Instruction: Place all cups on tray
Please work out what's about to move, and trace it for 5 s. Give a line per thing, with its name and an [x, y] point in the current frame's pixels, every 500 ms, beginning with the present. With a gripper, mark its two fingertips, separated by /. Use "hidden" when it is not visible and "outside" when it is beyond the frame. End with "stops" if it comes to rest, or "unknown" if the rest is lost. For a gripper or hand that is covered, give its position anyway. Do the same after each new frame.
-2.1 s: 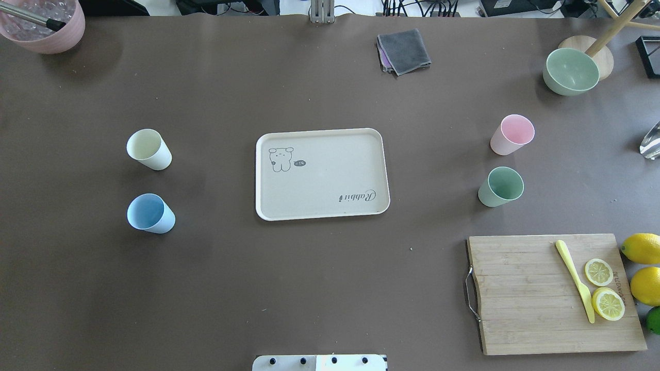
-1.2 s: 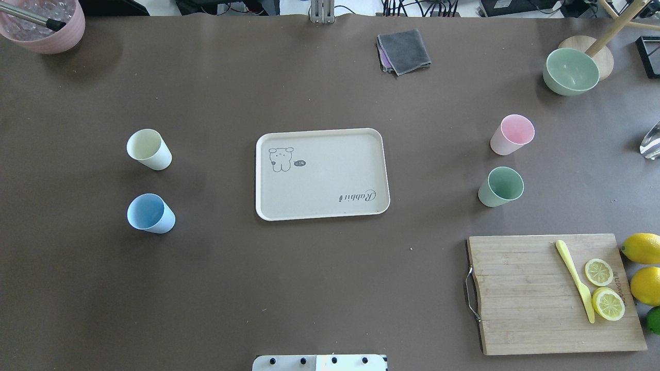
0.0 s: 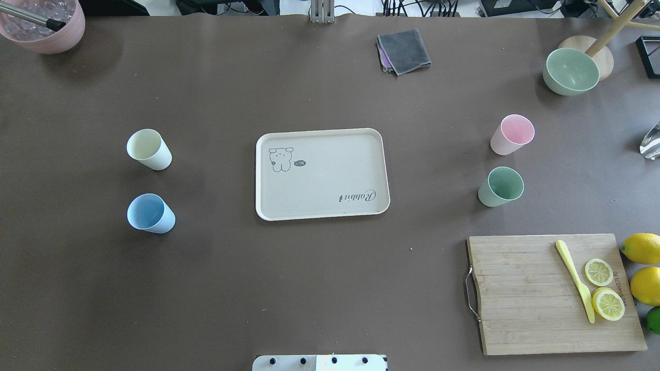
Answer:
green cup: [501, 188] [501, 188] [501, 188] [501, 188] [501, 188] [501, 188] [501, 188] [501, 188] [500, 188] [489, 179] [473, 167]
robot's right gripper: outside outside outside outside outside [583, 122]/[622, 122] [521, 154]/[560, 154] [504, 174]/[541, 174] [498, 187]/[534, 186] [496, 188]/[511, 188] [484, 168]/[485, 168]

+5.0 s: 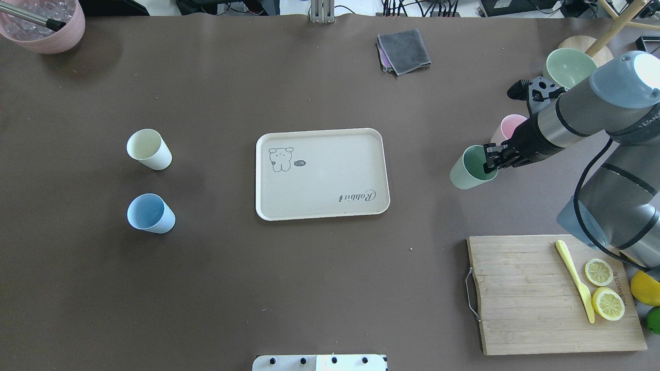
green cup: [473, 167] [426, 136] [388, 126] [379, 136] [371, 147] [362, 157] [362, 157] [362, 159] [360, 166] stops
blue cup: [152, 213] [152, 213] [152, 213] [152, 213] [152, 213] [152, 213] [152, 213] [152, 213] [158, 212] [204, 171] [257, 145]
robot's left gripper: outside outside/[21, 87] [58, 139]/[94, 133] [101, 169]/[136, 165] [119, 190]/[153, 188] [120, 199]/[154, 197] [120, 212]/[154, 212] [131, 222]/[147, 222] [144, 216]/[145, 216] [189, 174]/[190, 174] [240, 151]/[241, 150]
robot's right gripper: [484, 169]/[486, 169] [438, 138]/[440, 138] [401, 130]/[402, 130] [385, 136]/[386, 137] [377, 151]/[379, 151] [376, 158]/[377, 158] [376, 158]/[377, 158] [375, 160]/[376, 160] [363, 160]/[377, 161] [357, 138]/[395, 142] [393, 112]/[433, 117]

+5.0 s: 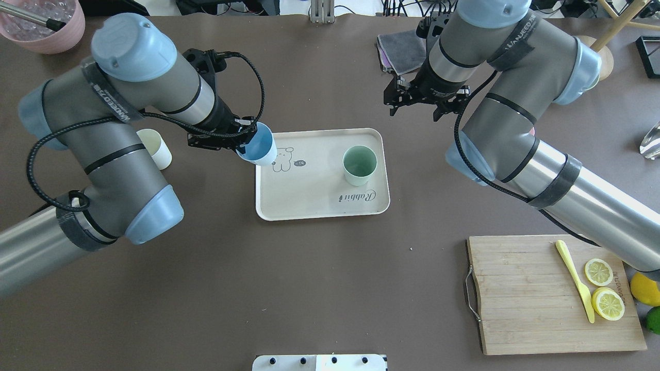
blue cup: [257, 144] [281, 173] [287, 189] stops
pink cup: [513, 135] [513, 135] [513, 135] [513, 135] [512, 134] [506, 124] [500, 114] [490, 104] [434, 102] [396, 108] [386, 112]
robot's left gripper: [240, 150]/[241, 150] [268, 181]/[269, 180] [271, 193]/[273, 193] [259, 180]/[285, 177] [244, 162]/[285, 155] [235, 152]/[277, 145] [222, 139]/[266, 132] [169, 110]/[214, 110] [126, 108]/[166, 112] [108, 118]/[145, 123] [104, 131]/[140, 135]
robot's right gripper: [393, 112]/[432, 117] [456, 96]/[496, 100] [501, 94]/[541, 96] [519, 103]/[559, 103] [519, 122]/[557, 120] [513, 132]/[547, 129] [514, 133]/[517, 133] [503, 106]/[504, 106] [444, 102]/[446, 102] [409, 113]/[411, 113] [400, 116]/[402, 116]

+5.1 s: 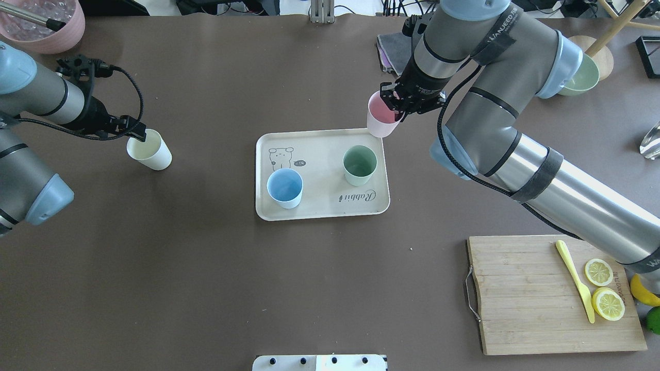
pink cup: [385, 113] [374, 125] [368, 127] [361, 130] [356, 133] stops
cream cup: [150, 149] [150, 149] [173, 135] [204, 120] [235, 108] [262, 126] [285, 143] [286, 148] stops
robot's left gripper: [107, 134]/[143, 137] [127, 147]/[155, 149] [159, 139]/[161, 139] [198, 110]/[199, 110] [221, 111]/[222, 111] [246, 133]/[248, 133] [270, 144]/[272, 144] [267, 145]/[279, 143] [208, 98]/[247, 101] [113, 55]/[155, 60] [28, 50]/[72, 58]
robot's right gripper: [398, 117]/[399, 118] [387, 128]/[389, 128] [380, 130]/[382, 131] [371, 134]/[372, 135] [368, 134]/[373, 134] [360, 91]/[392, 98] [383, 73]/[421, 81] [427, 71]/[464, 76] [467, 67]/[505, 71] [538, 60]/[580, 57] [640, 78]/outside

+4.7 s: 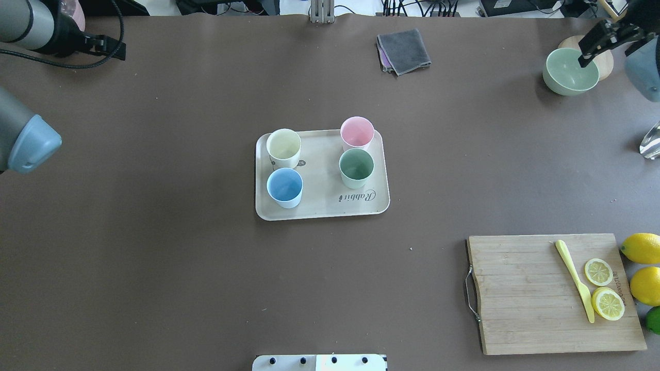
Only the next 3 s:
robot's left gripper: [79, 49]/[123, 56] outside/[18, 58] outside outside outside stops
robot's right gripper: [581, 64]/[624, 57] outside outside outside outside stops

